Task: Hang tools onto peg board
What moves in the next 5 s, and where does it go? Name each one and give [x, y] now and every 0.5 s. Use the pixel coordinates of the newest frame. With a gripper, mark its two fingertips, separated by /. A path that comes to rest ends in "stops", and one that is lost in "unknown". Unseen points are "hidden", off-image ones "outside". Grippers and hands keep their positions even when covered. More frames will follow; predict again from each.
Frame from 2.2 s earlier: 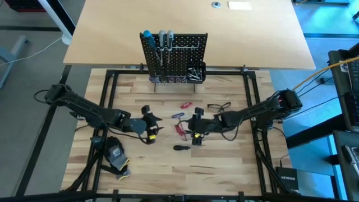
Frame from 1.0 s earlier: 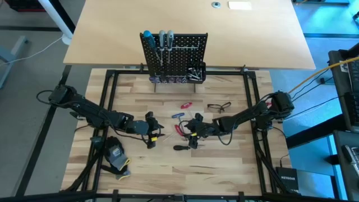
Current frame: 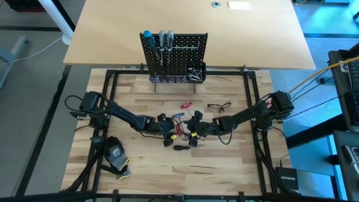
red T-handle hex key: [174, 132] [174, 132] [174, 127] [173, 121] [177, 116] [175, 107] [172, 103] [175, 105] [175, 107] [176, 108] [178, 100]
robot's left gripper: [173, 128]/[175, 134] [173, 130]/[173, 130] [173, 127]/[173, 127] [173, 120]/[173, 120] [178, 113]/[178, 113] [173, 103]/[173, 103] [171, 101]/[171, 101] [174, 103]/[174, 103] [174, 105]/[174, 105] [175, 106]/[175, 107] [167, 102]/[170, 109]
robot's right gripper: [182, 133]/[184, 123] [182, 133]/[184, 123] [182, 129]/[184, 119] [185, 129]/[187, 118] [185, 127]/[188, 115] [187, 111]/[190, 99] [181, 115]/[183, 103] [176, 115]/[178, 104] [177, 109]/[178, 103] [177, 107]/[178, 104] [178, 103]/[179, 100]

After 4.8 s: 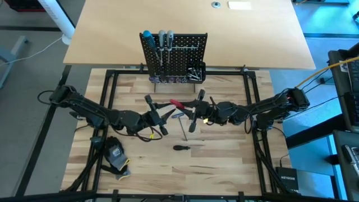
red T-handle hex key: [176, 107] [182, 89] [189, 72] [195, 54] stops
robot's left gripper: [173, 103]/[175, 109] [158, 106]/[160, 114] [155, 111]/[157, 118] [157, 111]/[159, 117] [158, 107]/[160, 114] [159, 108]/[160, 115] [159, 109]/[161, 116] [159, 109]/[161, 116] [163, 112]/[164, 119] stops
robot's right gripper: [177, 106]/[178, 103] [184, 90]/[185, 87] [199, 61]/[200, 58] [197, 52]/[198, 50] [196, 51]/[197, 49] [193, 51]/[194, 49] [194, 50]/[195, 47] [197, 49]/[198, 47] [193, 49]/[195, 47] [193, 51]/[196, 46] [207, 52]/[210, 47]

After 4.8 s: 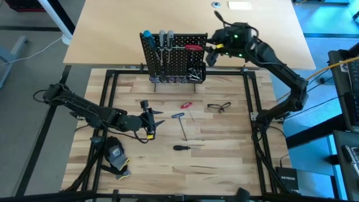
pink T-handle hex key: [188, 109] [188, 109] [188, 109] [188, 109] [188, 109] [188, 109] [188, 110] [188, 110] [190, 104] [193, 80] [193, 63]
robot's left gripper: [163, 113]/[165, 120] [163, 113]/[165, 120] [159, 114]/[161, 121] [157, 118]/[158, 124] stops
robot's right gripper: [201, 47]/[204, 42] [206, 78]/[207, 72] [196, 110]/[198, 104] [192, 111]/[195, 107] [189, 110]/[193, 106] [189, 113]/[192, 110] [190, 113]/[191, 113] [191, 112]/[191, 112] [193, 107]/[193, 107] [193, 87]/[193, 87] [195, 59]/[195, 59]

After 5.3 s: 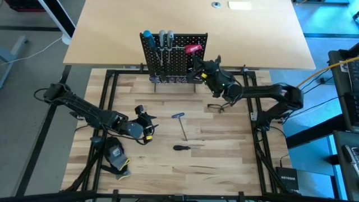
black screwdriver: [185, 148] [185, 148] [185, 148] [185, 148] [185, 148] [185, 148] [185, 148] [185, 148] [185, 147] [184, 146] [181, 138]
robot's left gripper: [157, 118]/[158, 124] [157, 118]/[158, 124] [157, 118]/[158, 124] [157, 118]/[158, 124] [156, 118]/[158, 124] [157, 119]/[158, 125] [157, 122]/[158, 128] [159, 127]/[160, 134] [159, 127]/[160, 134] [159, 127]/[160, 133] [161, 123]/[161, 130]
robot's right gripper: [194, 56]/[194, 56] [195, 55]/[195, 55] [193, 56]/[193, 56] [191, 58]/[192, 58] [192, 57]/[196, 55] [191, 68]/[196, 65] [183, 115]/[184, 110] [187, 147]/[186, 142] [192, 150]/[191, 145] [190, 146]/[190, 144] [189, 140]/[189, 140]

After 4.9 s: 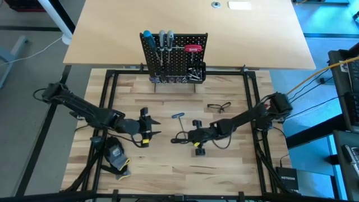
black screwdriver: [182, 141] [178, 127] [184, 112] [176, 117] [167, 123] [163, 124] [164, 122] [163, 118] stops
robot's left gripper: [161, 125]/[161, 131] [162, 122]/[161, 130] [157, 107]/[158, 115] [169, 113]/[169, 122] [169, 120]/[168, 129] [170, 123]/[169, 129] [168, 125]/[168, 125] [165, 122]/[165, 122] [164, 119]/[164, 119] stops
robot's right gripper: [189, 142]/[189, 141] [184, 128]/[184, 127] [181, 112]/[181, 111] [175, 115]/[175, 114] [165, 122]/[165, 122] [162, 123]/[162, 123] [162, 124]/[161, 122] [160, 122]/[160, 117] [165, 120]/[165, 110] [164, 122]/[163, 116] [160, 122]/[160, 118]

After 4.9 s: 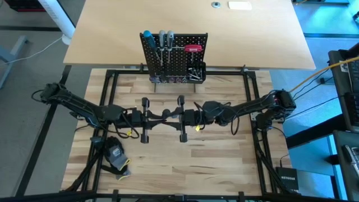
black screwdriver: [165, 117] [165, 118] [166, 116] [171, 96] [176, 69] [178, 54] [178, 50] stops
robot's left gripper: [166, 119]/[166, 119] [166, 119]/[166, 120] [165, 116]/[165, 122] [151, 112]/[151, 118] [144, 110]/[145, 115] stops
robot's right gripper: [161, 122]/[161, 117] [159, 119]/[159, 118] [160, 118]/[160, 117] [168, 98]/[169, 97] [174, 67]/[174, 67] [174, 58]/[175, 58] [175, 55]/[175, 54] [177, 52]/[178, 52] [177, 53]/[177, 53] [176, 54]/[177, 54] [175, 58]/[179, 55]

